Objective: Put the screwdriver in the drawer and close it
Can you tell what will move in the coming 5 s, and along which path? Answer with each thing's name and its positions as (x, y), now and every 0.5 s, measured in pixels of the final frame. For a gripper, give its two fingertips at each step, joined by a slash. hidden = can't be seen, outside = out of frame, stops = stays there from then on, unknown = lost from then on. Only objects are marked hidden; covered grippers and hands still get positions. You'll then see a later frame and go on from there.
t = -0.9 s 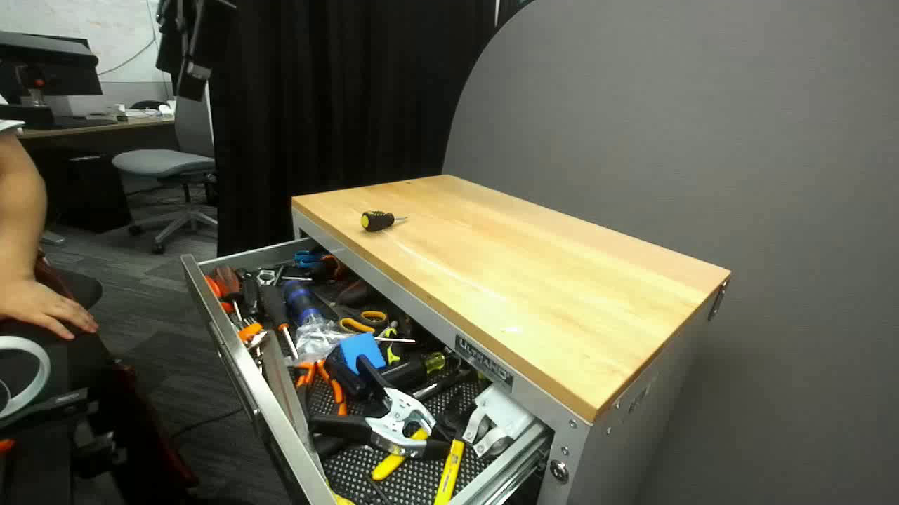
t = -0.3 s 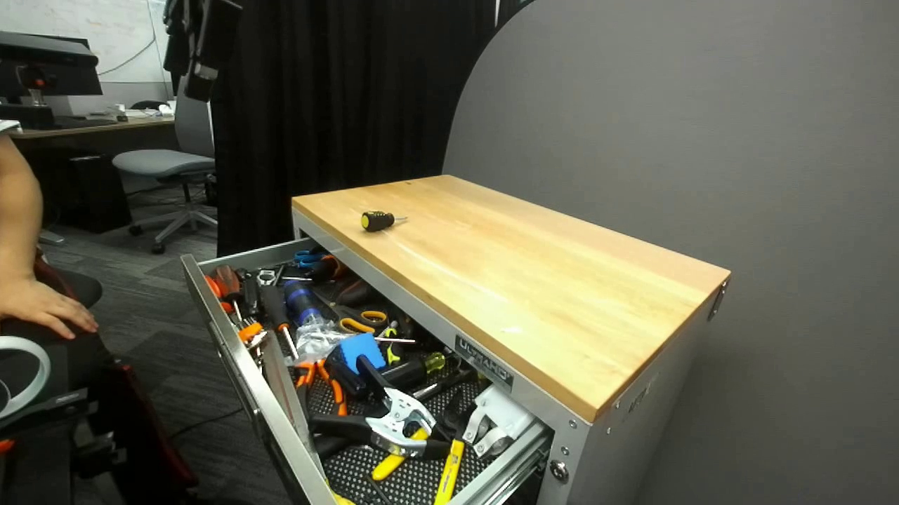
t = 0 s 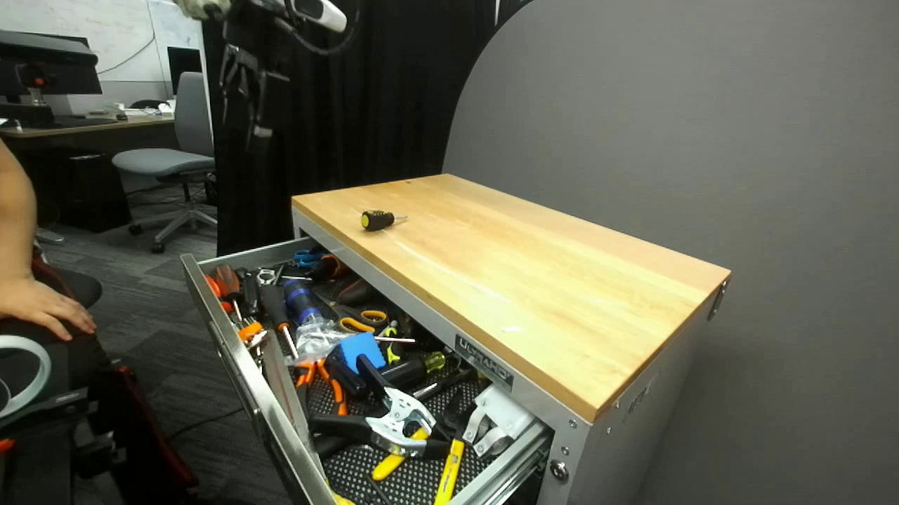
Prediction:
stubby black and yellow screwdriver: (381, 220) (381, 220) (381, 220) (382, 220) (386, 222) (339, 250) (347, 313) stops
gripper: (256, 152)/(233, 130) (336, 214)/(311, 203) (392, 207)/(368, 205) (379, 238)/(368, 234) (380, 237)/(372, 233) (317, 241)/(313, 238) (170, 268)/(184, 257) (117, 316)/(129, 300) (206, 289)/(206, 289) (293, 277)/(293, 277) (363, 297)/(363, 297)

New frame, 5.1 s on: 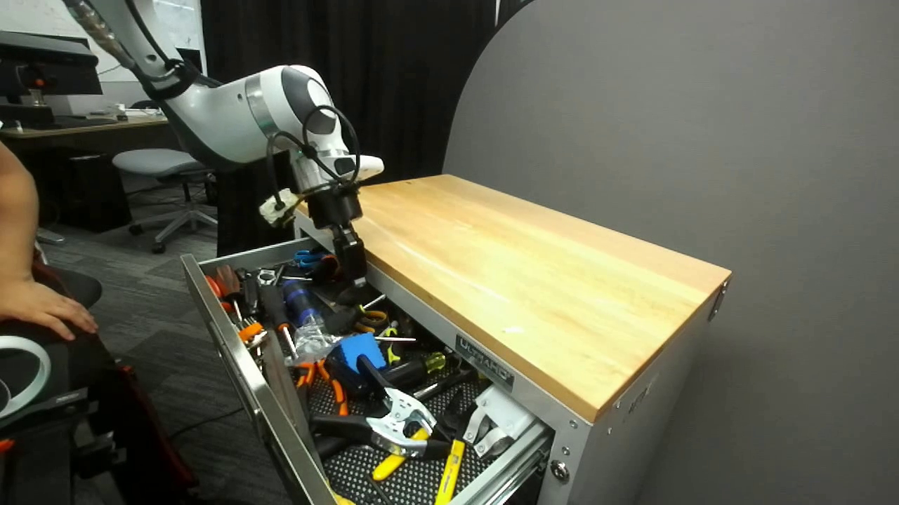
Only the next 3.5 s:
metal tool drawer: (358, 376) (358, 376) (358, 376) (358, 376) (372, 377) (393, 378) (414, 378) (434, 376)
gripper: (366, 301)/(366, 301) (373, 316)/(373, 316) (319, 297)/(318, 296) (186, 322)/(186, 321) (192, 332)/(192, 332) (224, 340)/(224, 339) (294, 303)/(294, 303) (323, 282)/(323, 282)

